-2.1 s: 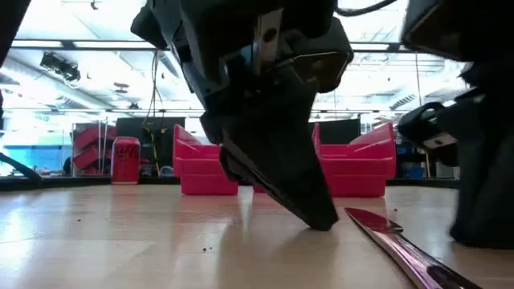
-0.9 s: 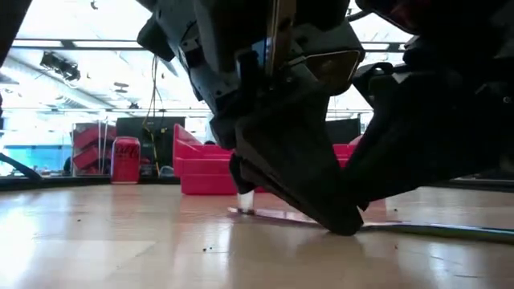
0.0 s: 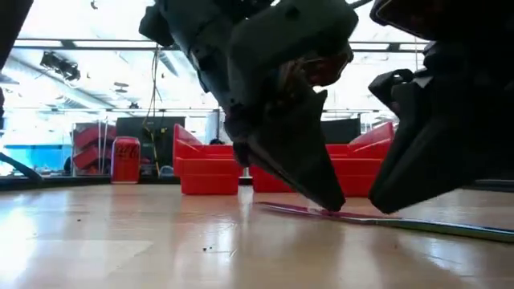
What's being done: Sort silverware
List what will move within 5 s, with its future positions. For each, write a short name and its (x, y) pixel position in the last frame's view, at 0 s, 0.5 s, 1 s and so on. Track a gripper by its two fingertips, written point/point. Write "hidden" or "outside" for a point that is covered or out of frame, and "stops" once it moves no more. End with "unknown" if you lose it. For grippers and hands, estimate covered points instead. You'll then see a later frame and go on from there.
iridescent table knife: (389, 222) (390, 222) (314, 221) (238, 220) (219, 222) (215, 225) (207, 226) (200, 226) (198, 220) (197, 211) (204, 191)
left gripper: (337, 209)/(328, 205) (300, 212)/(291, 206) (327, 211)/(307, 209) (354, 210)/(324, 211) (331, 210)/(303, 210) (300, 209)/(277, 208) (325, 206)/(299, 211) (347, 205)/(318, 213) (336, 209)/(310, 212) (316, 215)/(293, 210) (296, 189)/(284, 182)
right gripper: (384, 210)/(373, 198) (381, 210)/(373, 201) (373, 213)/(365, 205) (365, 217)/(357, 209) (360, 218)/(352, 211) (357, 218)/(349, 211) (353, 219)/(344, 211) (350, 220)/(340, 211) (338, 217)/(329, 207) (320, 213)/(313, 200) (312, 214)/(305, 203)

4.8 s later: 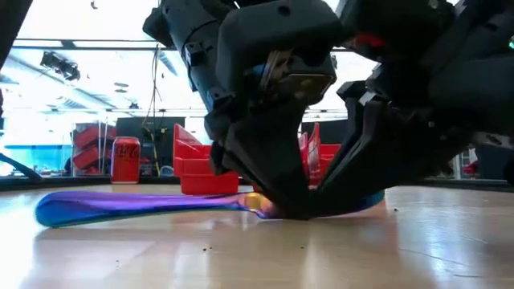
iridescent table knife: (210, 206) (195, 169) (291, 8) (344, 17) (347, 20) (346, 23) (351, 26) (361, 30) (355, 43) (351, 39) (334, 79)
left gripper: (300, 217)/(289, 208) (291, 147)/(277, 142) outside outside outside outside outside outside outside outside outside
right gripper: (312, 214)/(305, 203) outside outside outside outside outside outside outside (343, 13)/(339, 7) (345, 11)/(341, 7) (331, 60)/(327, 56)

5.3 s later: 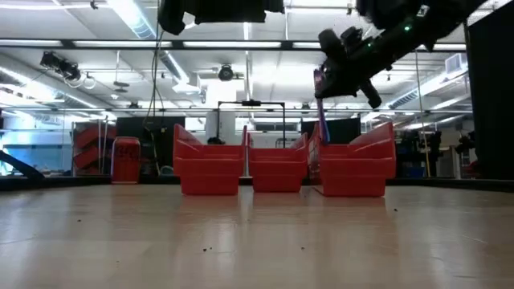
iridescent table knife: (321, 110) (327, 126) (335, 143) hidden hidden hidden hidden hidden hidden hidden hidden
red plastic bin: (352, 163) (352, 163) (353, 162) (366, 161) (372, 161) stops
left gripper: (283, 10)/(263, 19) (288, 28)/(270, 39) (290, 33)/(272, 44) (291, 36)/(273, 47) (293, 38)/(275, 49) (291, 44)/(272, 55) (301, 16)/(289, 22) outside outside outside (126, 43)/(124, 48)
right gripper: (320, 96)/(316, 93) (330, 111)/(326, 109) (337, 131)/(333, 129) (353, 139)/(346, 137) (351, 140)/(340, 137) (330, 93)/(323, 90) outside outside outside (428, 22)/(427, 18) (406, 80)/(405, 76)

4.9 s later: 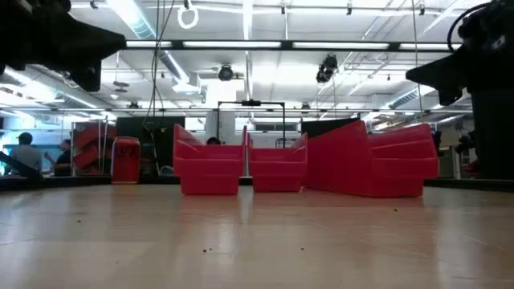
left gripper: (125, 39)/(123, 44) (128, 59)/(127, 64) (140, 88)/(138, 93) (162, 76)/(160, 80) (157, 62)/(155, 66) (133, 72)/(131, 76) (141, 81)/(138, 86) (142, 78)/(140, 82) (142, 71)/(140, 76) stops
right gripper: (407, 77)/(406, 73) (399, 91)/(398, 87) (396, 97)/(395, 94) (396, 96)/(395, 92) (399, 86)/(398, 82) (408, 82)/(407, 78) stops

